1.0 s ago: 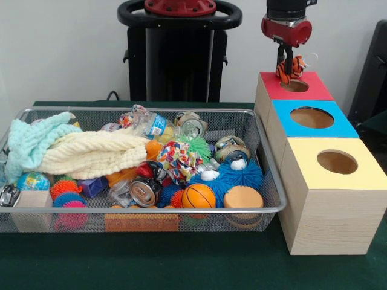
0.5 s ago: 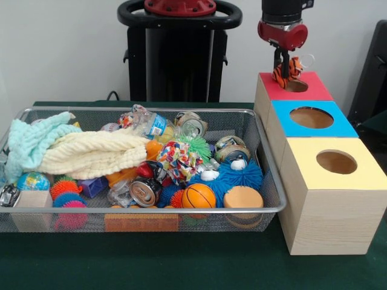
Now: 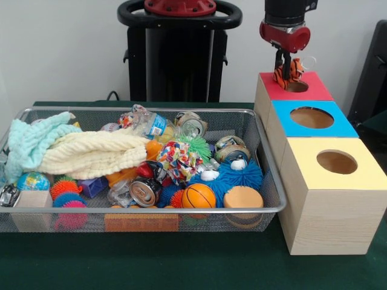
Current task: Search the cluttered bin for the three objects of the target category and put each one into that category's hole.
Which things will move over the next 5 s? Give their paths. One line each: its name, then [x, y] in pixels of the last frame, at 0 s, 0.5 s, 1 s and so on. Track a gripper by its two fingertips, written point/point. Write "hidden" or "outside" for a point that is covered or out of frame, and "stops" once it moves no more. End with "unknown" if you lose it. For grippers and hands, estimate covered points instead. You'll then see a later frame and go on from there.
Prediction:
orange striped plush tiger: [288, 73] [296, 79] [298, 86] [299, 88] [299, 88] [299, 88] hidden hidden hidden hidden hidden
gripper: [280, 74]/[278, 73] [288, 78]/[286, 77] [290, 91]/[288, 90] [293, 96]/[282, 90] [293, 96]/[282, 90] [293, 92]/[283, 86] [291, 70]/[281, 62] [297, 67]/[285, 59] [278, 63]/[267, 55] [202, 71]/[193, 63] [179, 104]/[167, 95]

